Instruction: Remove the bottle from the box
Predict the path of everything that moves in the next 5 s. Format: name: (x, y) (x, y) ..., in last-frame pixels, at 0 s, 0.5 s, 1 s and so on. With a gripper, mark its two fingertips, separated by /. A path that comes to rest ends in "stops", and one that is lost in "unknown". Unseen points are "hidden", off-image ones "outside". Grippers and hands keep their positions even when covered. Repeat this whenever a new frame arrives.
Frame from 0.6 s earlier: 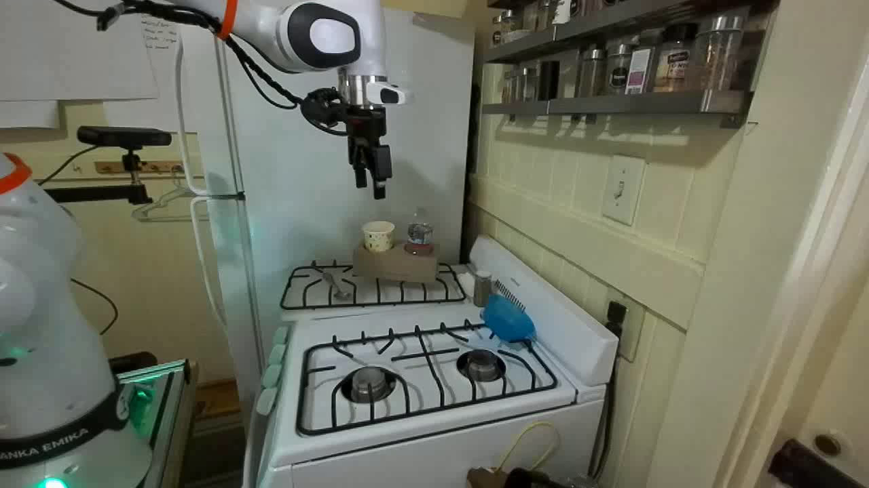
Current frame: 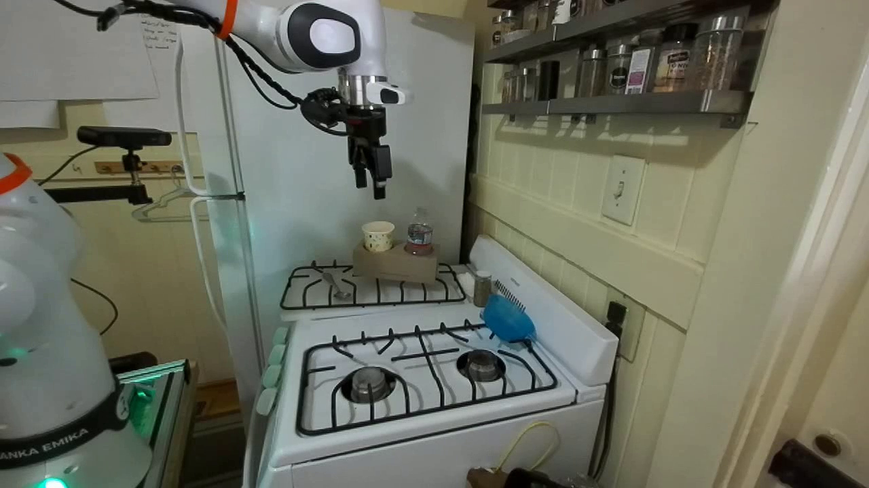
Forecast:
clear plastic water bottle: (420, 244) (420, 244) (420, 244) (420, 244) (420, 244) (420, 244) (420, 244) (419, 243) (418, 239) (416, 222) (417, 208)
gripper: (380, 199)/(363, 189) (394, 195)/(376, 185) (426, 200)/(404, 192) (432, 208)/(409, 200) (435, 209)/(412, 202) (432, 207)/(411, 200) (430, 212)/(413, 206) (429, 214)/(416, 209) (425, 211)/(417, 208) (421, 193)/(413, 191) (422, 177)/(413, 176)

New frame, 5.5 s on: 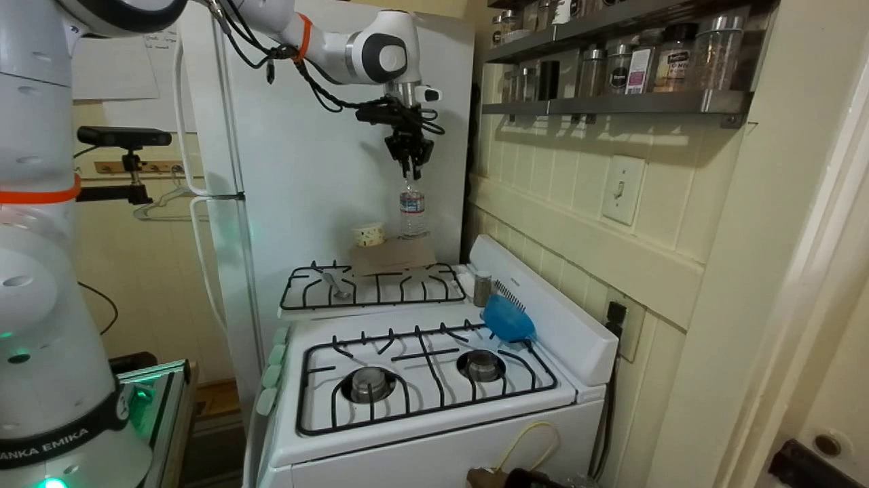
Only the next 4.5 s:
clear plastic water bottle: (411, 211) (417, 208) (422, 205) (427, 209) (430, 246) (434, 271) (442, 275) (449, 277) stops
gripper: (418, 179)/(409, 178) (421, 184)/(411, 183) (423, 165)/(413, 164) (427, 168)/(420, 166) (435, 212)/(431, 207) (433, 242)/(430, 235) (440, 241)/(435, 236) (453, 239)/(447, 235) (454, 241)/(447, 237) (453, 246)/(447, 242)

